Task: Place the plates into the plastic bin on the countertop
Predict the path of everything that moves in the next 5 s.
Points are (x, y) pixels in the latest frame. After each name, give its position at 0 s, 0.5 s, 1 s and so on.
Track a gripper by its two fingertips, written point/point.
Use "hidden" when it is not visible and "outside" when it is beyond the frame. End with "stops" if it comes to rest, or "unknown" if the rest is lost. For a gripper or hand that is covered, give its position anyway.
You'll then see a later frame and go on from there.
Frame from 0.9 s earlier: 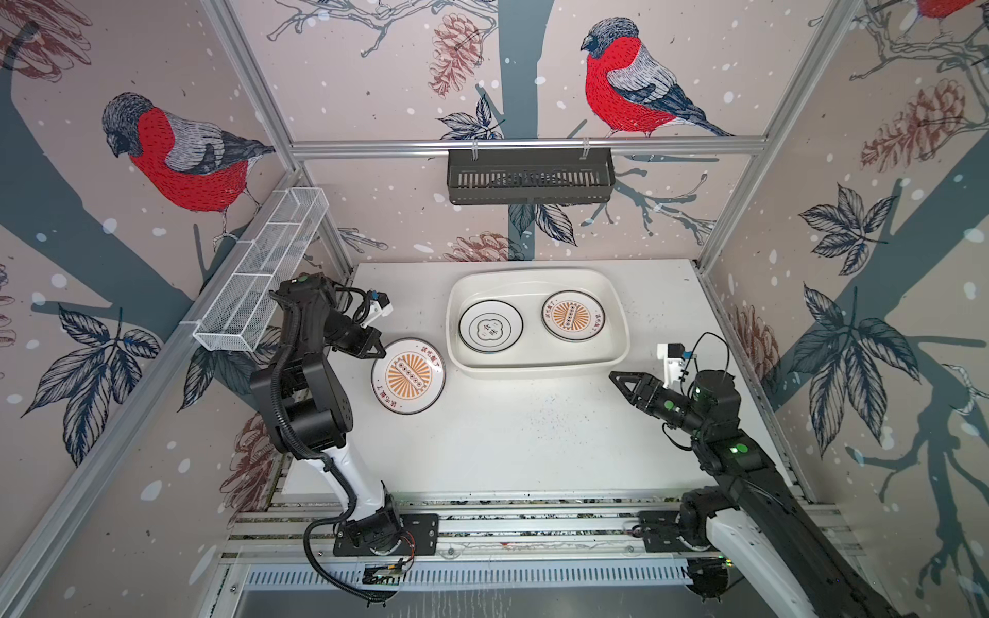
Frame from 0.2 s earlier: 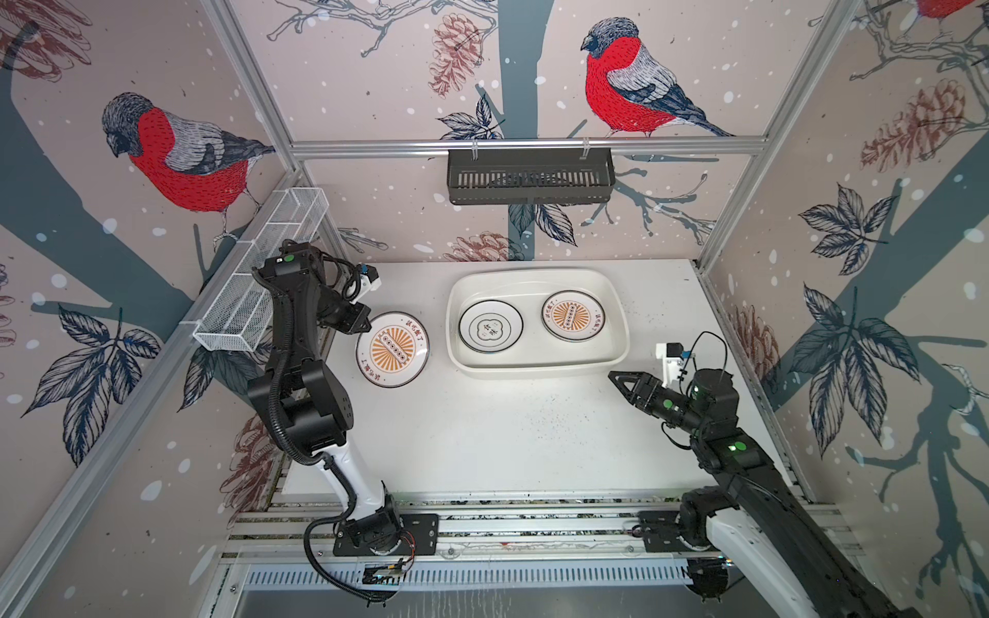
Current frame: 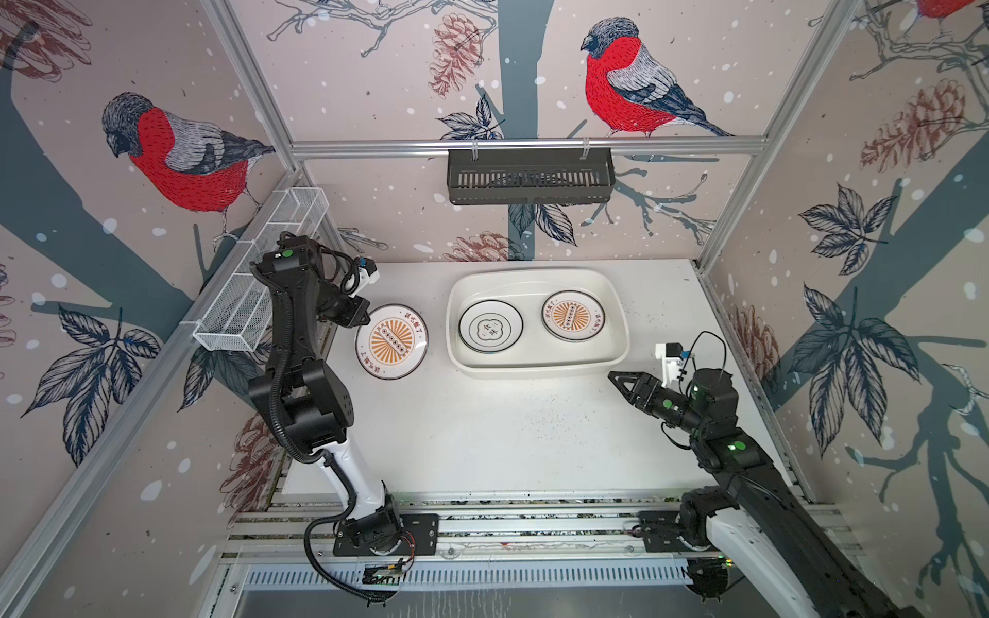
white plate with orange sunburst: (391, 341) (400, 314) (436, 302) (485, 300) (507, 301) (528, 303) (546, 305) (553, 308) (559, 310) (564, 312) (567, 312)
robot's left gripper: (366, 321)/(368, 322) (372, 295)/(374, 296) (408, 283)/(409, 284) (458, 280)/(460, 280) (493, 290)/(495, 291) (510, 297)/(511, 297) (519, 294)/(520, 294) (528, 300)/(529, 300) (531, 305)/(532, 304) (537, 305)/(539, 304) (539, 307)/(541, 306)

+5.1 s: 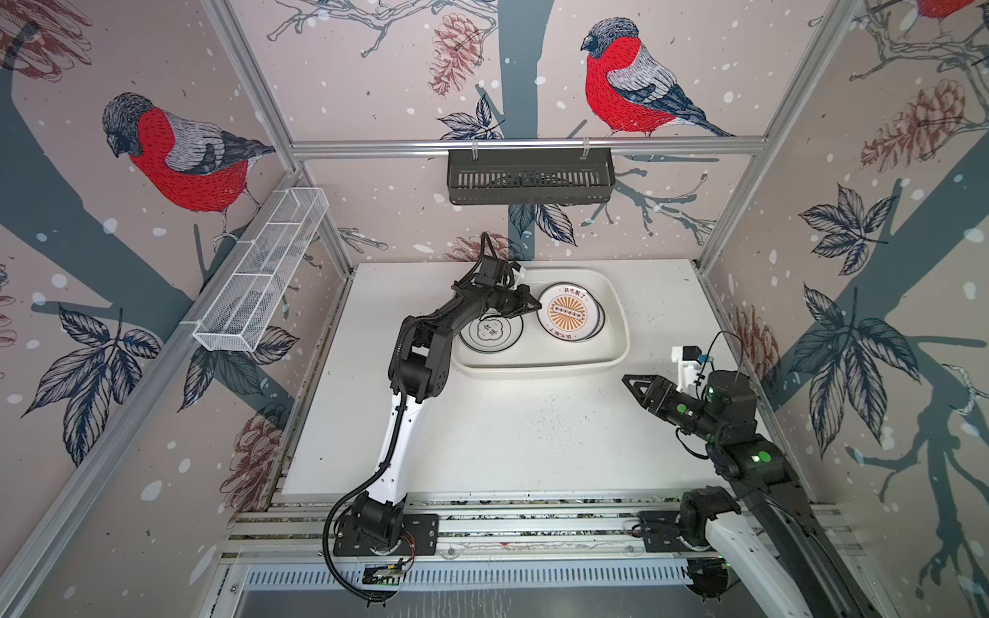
robot's left gripper: (540, 306)/(541, 306) (541, 307)/(542, 306) (540, 307)/(544, 306) (537, 310)/(546, 306) (539, 310)/(552, 304) (542, 312)/(556, 305) (541, 312)/(556, 306) (539, 308)/(556, 302) (522, 285)/(543, 285) (463, 299)/(487, 302) (379, 346)/(415, 340)
robot's right gripper: (625, 378)/(632, 384) (624, 378)/(632, 384) (623, 380)/(631, 386) (623, 379)/(631, 385) (623, 379)/(631, 384) (624, 379)/(632, 384) (624, 379)/(632, 384) (624, 378)/(632, 384) (622, 356)/(641, 366) (640, 336)/(670, 346) (685, 351)/(721, 366)

